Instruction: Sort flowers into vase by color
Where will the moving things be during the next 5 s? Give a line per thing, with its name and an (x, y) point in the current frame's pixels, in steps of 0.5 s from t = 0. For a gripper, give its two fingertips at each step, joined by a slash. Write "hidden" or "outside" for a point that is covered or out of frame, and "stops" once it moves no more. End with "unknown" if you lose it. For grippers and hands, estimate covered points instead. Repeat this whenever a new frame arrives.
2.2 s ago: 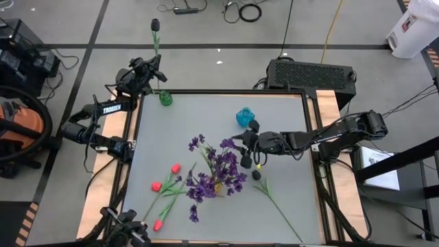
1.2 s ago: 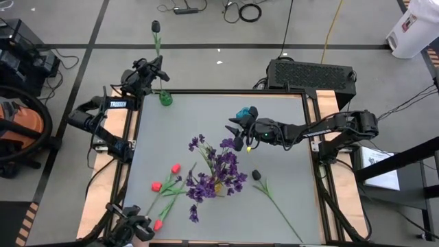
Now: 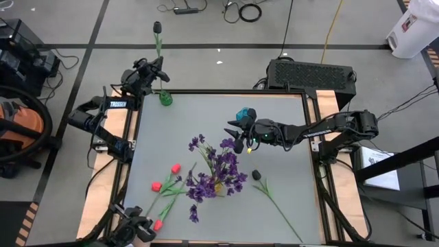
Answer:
black tulip: (159, 53) (160, 53) (162, 54) (162, 55) (163, 56) (166, 58) (168, 60) (172, 62) stops
robot's left gripper: (163, 58)/(163, 58) (164, 58)/(164, 58) (165, 59)/(165, 59) (165, 59)/(165, 59) (166, 60)/(166, 60) (169, 62)/(169, 62) (171, 64)/(171, 64) (170, 66)/(173, 67) (168, 65)/(170, 66) (164, 62)/(167, 63) (158, 56)/(161, 57)

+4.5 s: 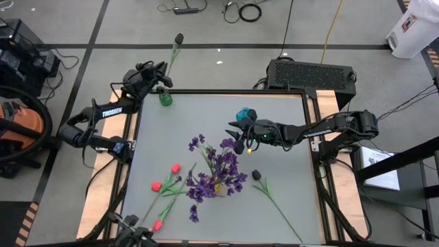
robot's left gripper: (165, 62)/(167, 64) (159, 57)/(161, 58) (147, 49)/(150, 50) (147, 54)/(149, 56) (153, 61)/(155, 63) (152, 72)/(154, 74) (160, 77)/(162, 79) (161, 71)/(163, 73) (167, 65)/(169, 67) (168, 57)/(171, 59) (161, 51)/(164, 52)
robot's right gripper: (226, 130)/(228, 124) (226, 130)/(228, 124) (225, 122)/(228, 117) (223, 109)/(226, 104) (205, 101)/(208, 96) (189, 87)/(193, 83) (190, 90)/(193, 85) (191, 91)/(194, 86) (189, 103)/(191, 98) (194, 110)/(196, 103) (222, 110)/(223, 105)

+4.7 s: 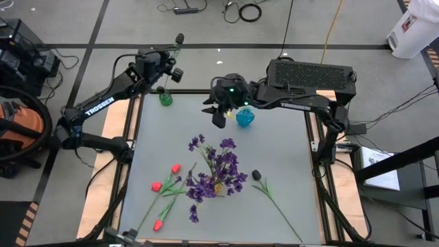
robot's left gripper: (168, 55)/(171, 57) (160, 50)/(163, 52) (167, 55)/(170, 56) (170, 56)/(173, 58) (170, 56)/(176, 60) (173, 55)/(180, 60) (167, 54)/(174, 58) (166, 57)/(173, 61) (167, 60)/(174, 64) (171, 60)/(178, 64) (168, 57)/(175, 61)
robot's right gripper: (203, 110)/(204, 104) (238, 114)/(238, 109) (251, 115)/(251, 115) stops

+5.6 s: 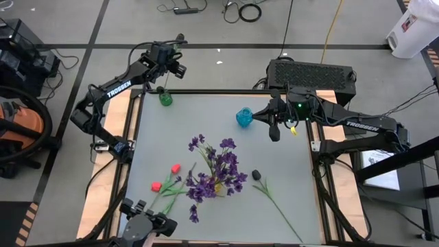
black tulip: (172, 62) (172, 62) (172, 62) (172, 62) (171, 60) (172, 61) (171, 59) (169, 58) (166, 55) (158, 58) (151, 64)
robot's left gripper: (168, 58)/(175, 62) (168, 57)/(175, 61) (171, 59)/(177, 63) (169, 58)/(176, 62) (171, 60)/(174, 61) (172, 60)/(173, 61) (174, 61)/(174, 61) (171, 57)/(171, 57) (166, 55)/(167, 55) (160, 58)/(161, 58) (149, 65)/(149, 65)

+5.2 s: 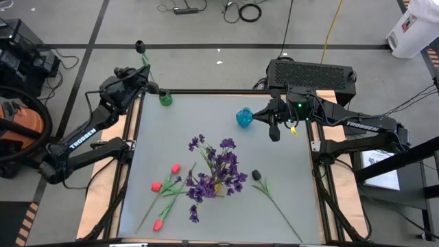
black tulip: (148, 67) (147, 64) (149, 64) (149, 63) (149, 63) (151, 64) (154, 66) (161, 71) (168, 71) stops
robot's left gripper: (149, 65)/(149, 65) (148, 63)/(149, 63) (151, 62)/(151, 62) (150, 62)/(151, 62) (150, 62)/(150, 62) (153, 63)/(153, 63) (153, 66)/(154, 66) (154, 71)/(160, 73) (146, 70)/(154, 72) (141, 63)/(149, 66) (154, 80)/(158, 87)

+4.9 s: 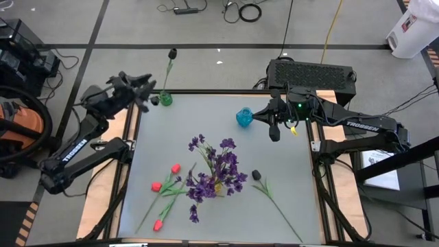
robot's left gripper: (151, 74)/(156, 81) (164, 98)/(164, 106) (170, 119)/(169, 127) (172, 135)/(169, 144) (173, 143)/(172, 151) (173, 145)/(172, 153) (174, 142)/(173, 150) (174, 138)/(174, 146) stops
robot's right gripper: (252, 117)/(252, 117) (252, 117)/(252, 117) (252, 117)/(252, 117) (252, 117)/(252, 116) (252, 117)/(252, 116) (252, 121)/(252, 120) (255, 149)/(255, 149) (262, 170)/(262, 169) (265, 187)/(266, 182) (269, 196)/(272, 189) (269, 196)/(272, 189)

